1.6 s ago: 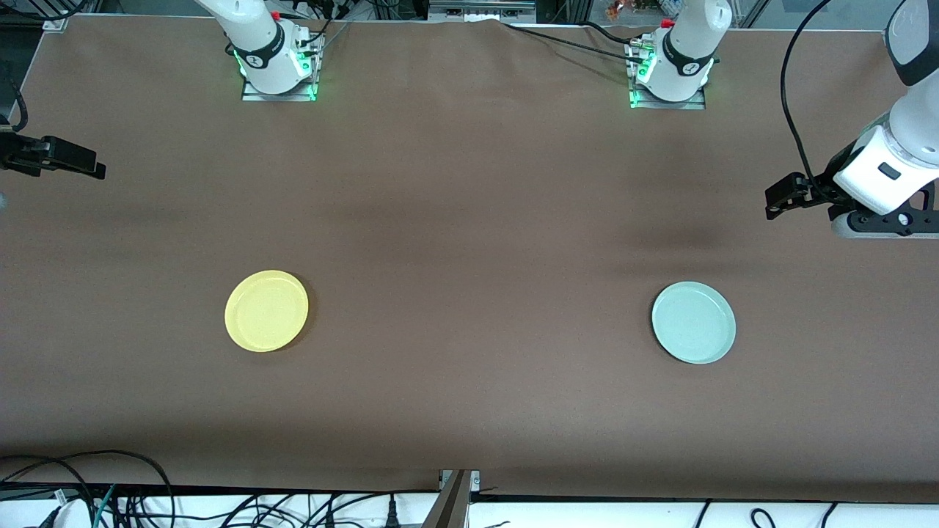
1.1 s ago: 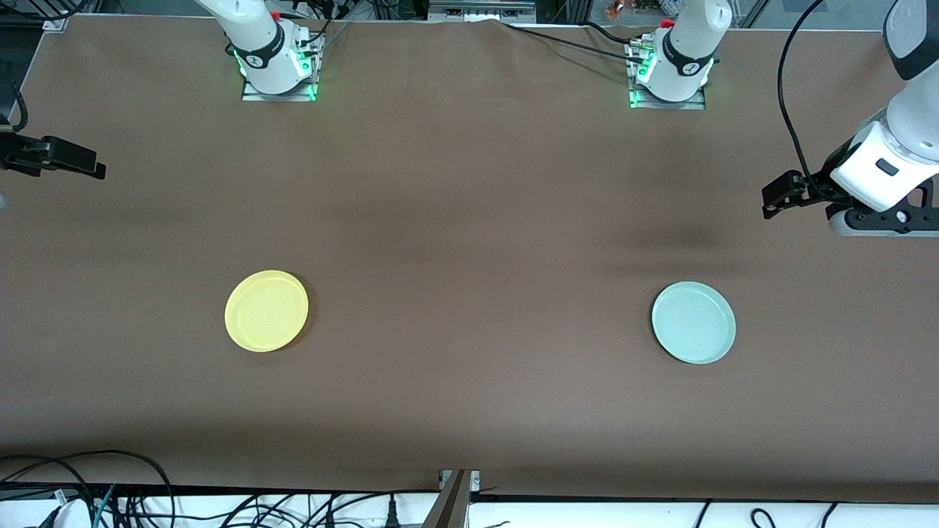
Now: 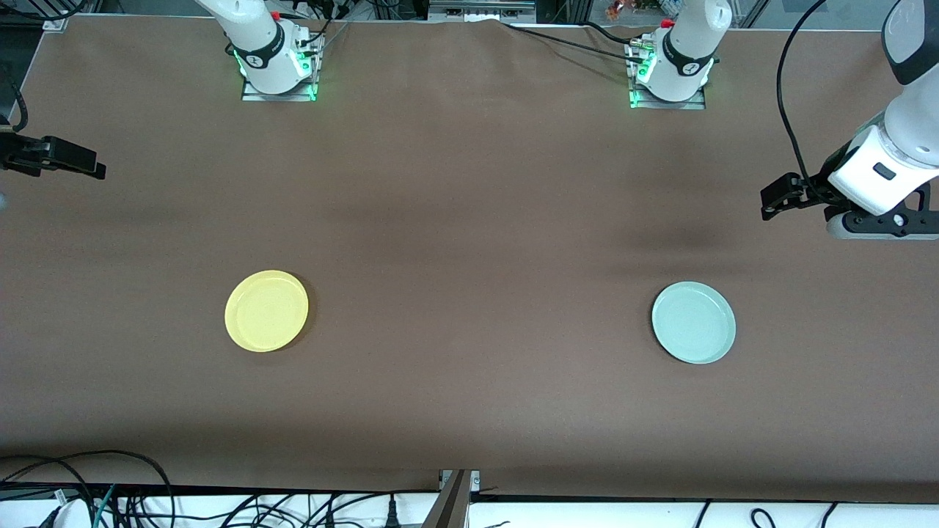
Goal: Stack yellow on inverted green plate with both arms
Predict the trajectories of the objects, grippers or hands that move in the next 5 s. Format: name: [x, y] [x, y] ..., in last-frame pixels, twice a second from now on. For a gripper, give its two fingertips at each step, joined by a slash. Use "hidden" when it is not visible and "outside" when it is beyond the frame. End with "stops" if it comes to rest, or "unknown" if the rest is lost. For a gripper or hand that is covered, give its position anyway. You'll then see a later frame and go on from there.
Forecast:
robot's left gripper: [765, 214]/[822, 215] [765, 214]/[823, 215] [765, 214]/[823, 215] [767, 215]/[825, 215] [763, 228]/[821, 229] [737, 245]/[790, 247] [745, 230]/[798, 230] [734, 245]/[782, 244] [724, 284]/[766, 281] [718, 303]/[755, 298] [718, 311]/[754, 306]
robot's right gripper: [41, 170]/[100, 173] [41, 170]/[100, 173] [42, 171]/[101, 173] [53, 179]/[109, 180] [52, 186]/[108, 187] [67, 197]/[121, 198] [87, 239]/[138, 241] [133, 285]/[178, 288] [159, 292]/[200, 295] [187, 291]/[224, 295] [204, 286]/[239, 291]

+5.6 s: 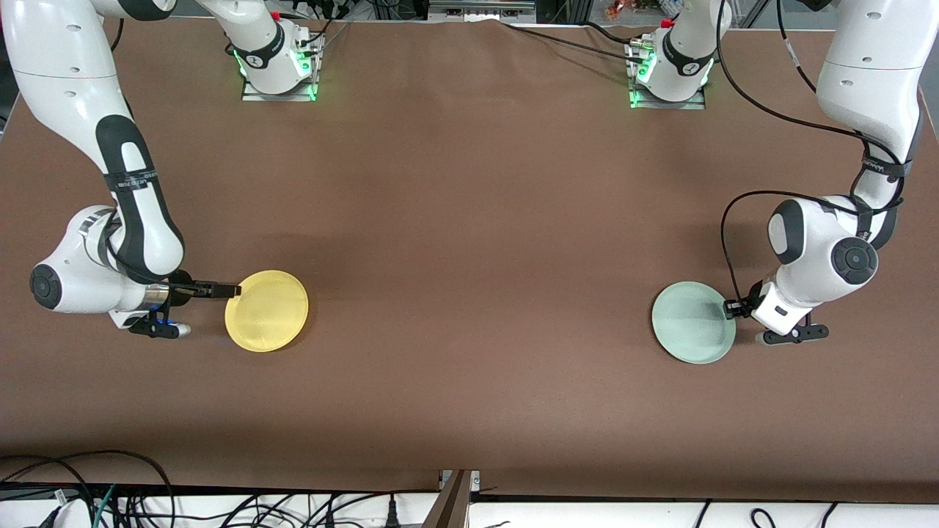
yellow plate: [267, 311] [264, 309] [264, 305] [267, 301] [268, 301] [268, 301] [266, 298] [261, 295] [257, 292] stops
pale green plate: [694, 323] [694, 323] [695, 323] [704, 331] [702, 345] [678, 351] [630, 341] [567, 321] [510, 304] [485, 303] [470, 291]
robot's left gripper: [726, 316]/[742, 314] [725, 316]/[738, 314] [730, 318]/[732, 317] [739, 327]/[740, 327] [774, 343]/[776, 343] [751, 350]/[753, 350] [653, 336]/[655, 336] [569, 307]/[571, 307] [518, 290]/[519, 290] [491, 287]/[491, 287] [471, 269]/[478, 264]
robot's right gripper: [207, 287]/[238, 291] [214, 290]/[240, 293] [226, 292]/[233, 292] [232, 293]/[233, 293] [234, 293]/[235, 293] [234, 293]/[235, 293] [240, 295]/[241, 295] [236, 297]/[237, 297] [215, 288]/[216, 288] stops

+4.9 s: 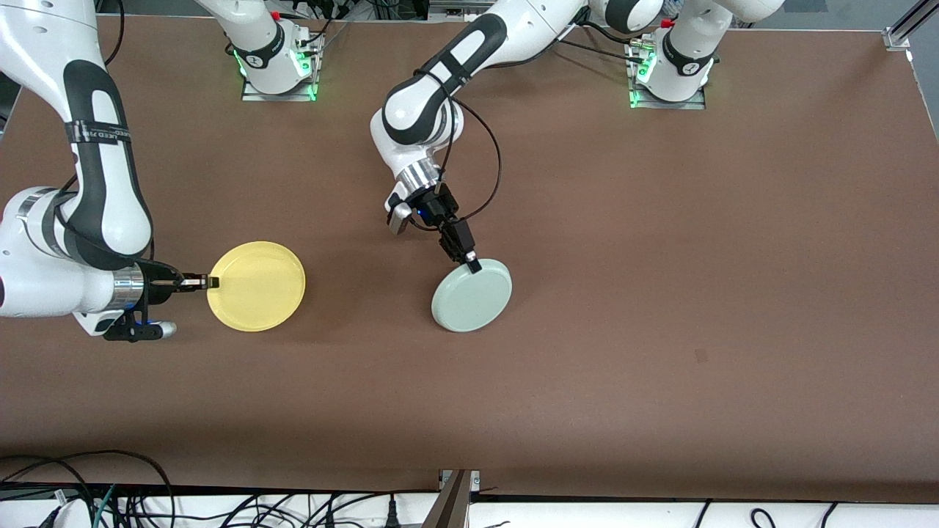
yellow plate: [257, 286] [268, 283] [298, 281] [340, 285] [398, 286] [439, 283] [457, 280] [469, 277] stops
robot's left gripper: [474, 274]/[479, 271] [450, 232]/[472, 222] [446, 249]/[478, 243] [465, 287]/[505, 275] [528, 329]/[567, 305] [640, 323]/[686, 302] [729, 285]/[783, 276] [793, 234]/[850, 233] [786, 209]/[843, 209] [793, 189]/[851, 192] [798, 184]/[857, 187]
robot's right gripper: [214, 283]/[215, 283] [219, 279]/[220, 279] [257, 276]/[258, 276] [290, 282]/[291, 282] [365, 280]/[366, 280] [403, 273]/[404, 273] [422, 273]/[423, 273] [433, 269]/[434, 269] [428, 272]/[429, 272] [415, 278]/[431, 281] [320, 292]/[360, 293]

